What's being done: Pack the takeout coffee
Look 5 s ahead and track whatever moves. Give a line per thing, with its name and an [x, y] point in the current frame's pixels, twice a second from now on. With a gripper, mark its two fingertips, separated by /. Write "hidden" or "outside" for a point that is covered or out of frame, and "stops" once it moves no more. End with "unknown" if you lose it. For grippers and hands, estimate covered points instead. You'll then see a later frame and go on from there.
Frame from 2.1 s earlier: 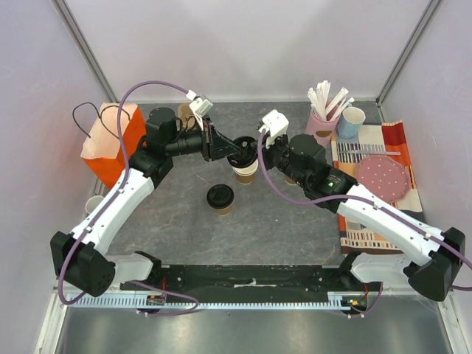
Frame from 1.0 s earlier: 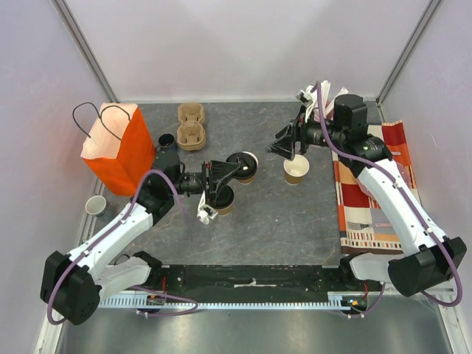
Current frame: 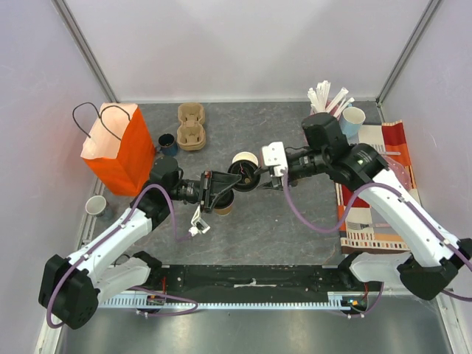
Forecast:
black plastic lid: [244, 176] [243, 178] [243, 180] [251, 176] [279, 163] [292, 158] [295, 163] stops
robot's left gripper: [241, 179]/[240, 181] [241, 181]/[240, 183] [241, 183]/[240, 185] [242, 177]/[239, 187] [234, 167]/[231, 181] [226, 156]/[225, 177] stops
robot's right gripper: [257, 187]/[255, 174] [248, 192]/[245, 181] [247, 190]/[247, 187] [250, 185]/[250, 185] [282, 165]/[282, 165] [286, 160]/[286, 160] [288, 165]/[288, 165] stops

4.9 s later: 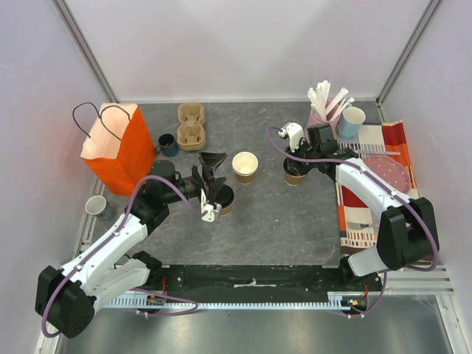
robot's left gripper: [227, 156]/[226, 177] [226, 156]/[226, 178] [218, 139]/[226, 165] [203, 169]/[203, 169] [213, 180]/[213, 180] [213, 192]/[213, 192] [217, 173]/[217, 173] [257, 154]/[257, 155] [299, 156]/[299, 156] [297, 155]/[297, 155] [296, 162]/[296, 162]
robot's right gripper: [289, 168]/[292, 166] [287, 173]/[295, 165] [281, 159]/[294, 145] [236, 185]/[236, 185] [224, 188]/[224, 188] [225, 194]/[225, 194] [230, 172]/[230, 172] [306, 144]/[308, 144] [304, 156]/[304, 156] [300, 163]/[300, 163] [302, 161]/[302, 161]

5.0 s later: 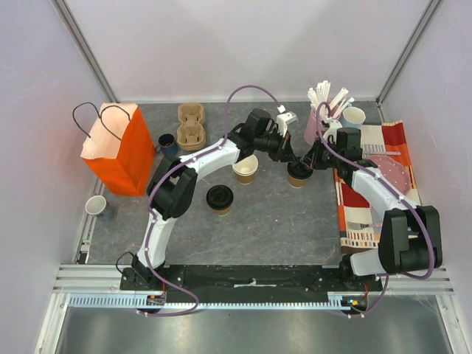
robot's left gripper: [297, 161]/[297, 161] [298, 163]/[298, 163] [297, 169]/[297, 169] [295, 145]/[296, 146] [240, 131]/[247, 141] [189, 155]/[202, 161] [211, 177]/[215, 200] [217, 199]/[214, 212] [218, 207]/[215, 213] [218, 209]/[217, 211] [218, 209]/[218, 209]
robot's right gripper: [302, 160]/[302, 160] [302, 163]/[302, 163] [301, 166]/[301, 166] [302, 148]/[305, 147] [282, 143]/[298, 138] [253, 148]/[269, 140] [259, 170]/[275, 158] [260, 181]/[275, 168] [275, 179]/[285, 167] [286, 182]/[292, 172] [285, 175]/[291, 165]

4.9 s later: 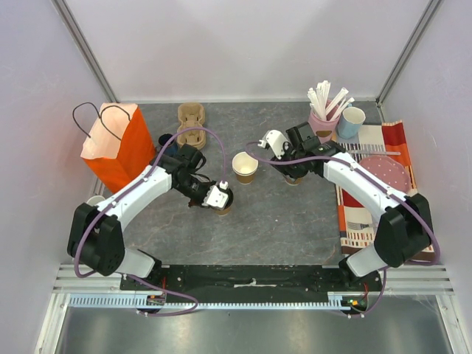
coffee cup with black lid: [221, 199] [221, 199] [221, 199] [237, 198] [254, 197] [278, 197] [310, 203] [310, 207] stops
robot's left gripper: [218, 209]/[218, 209] [223, 206]/[223, 206] [216, 200]/[212, 208] [216, 201]/[214, 206] [218, 202]/[218, 202] [275, 197]/[275, 197] [308, 214]/[308, 214] [314, 204]/[305, 216] [252, 182]/[248, 197] [237, 182]/[238, 196] [250, 166]/[249, 178]
robot's right gripper: [285, 176]/[291, 167] [299, 166]/[307, 158] [298, 164]/[307, 156] [298, 166]/[307, 158] [299, 166]/[308, 158] [345, 140]/[360, 138] [360, 135]/[376, 135] [352, 134]/[370, 134] [302, 152]/[315, 144] [291, 176]/[299, 167] [292, 174]/[298, 167]

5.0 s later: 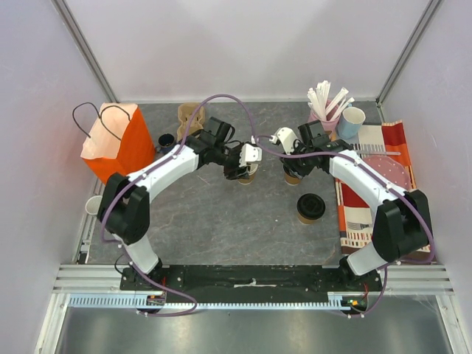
black plastic lid: [296, 165] [297, 164] [309, 163] [314, 162] [317, 160] stops
brown paper cup: [295, 171] [296, 170] [309, 166] [313, 165] [316, 165] stops
stack of empty paper cups: [246, 167] [249, 167] [251, 157] [253, 151] [255, 145] [257, 142] stops
robot's left gripper: [250, 166]/[249, 178] [245, 180]/[245, 183] [248, 168]/[248, 168] [258, 149]/[258, 149] [258, 144]/[258, 149] [258, 132]/[260, 143] [220, 108]/[224, 117] [195, 129]/[199, 136] [199, 140]/[202, 146] [200, 141]/[201, 145] [198, 139]/[198, 139]
robot's right gripper: [292, 174]/[298, 167] [295, 170]/[297, 167] [304, 167]/[304, 167] [318, 161]/[318, 161] [311, 161]/[316, 158] [307, 157]/[320, 150] [301, 135]/[318, 126] [288, 137]/[302, 127] [280, 142]/[294, 132] stops

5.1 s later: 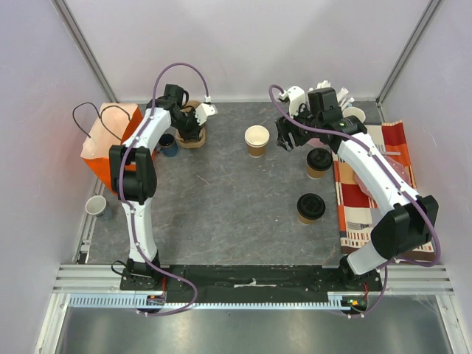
cardboard cup carrier: [191, 124] [194, 123] [202, 119] [210, 115] [216, 138] [216, 154] [212, 157] stops
robot's left gripper: [198, 139]/[198, 139] [195, 127]/[195, 127] [195, 124]/[195, 124] [193, 135]/[193, 135] [200, 148]/[200, 148] [197, 176]/[197, 176] [198, 172]/[198, 172] stops
robot's right gripper: [278, 143]/[292, 133] [274, 139]/[288, 129] [261, 137]/[271, 119] [235, 136]/[240, 114] [227, 143]/[230, 121] [220, 129]/[231, 120] [210, 155]/[224, 151] [211, 155]/[217, 154] [213, 154]/[215, 153] [228, 155]/[238, 143] [238, 162]/[243, 146]

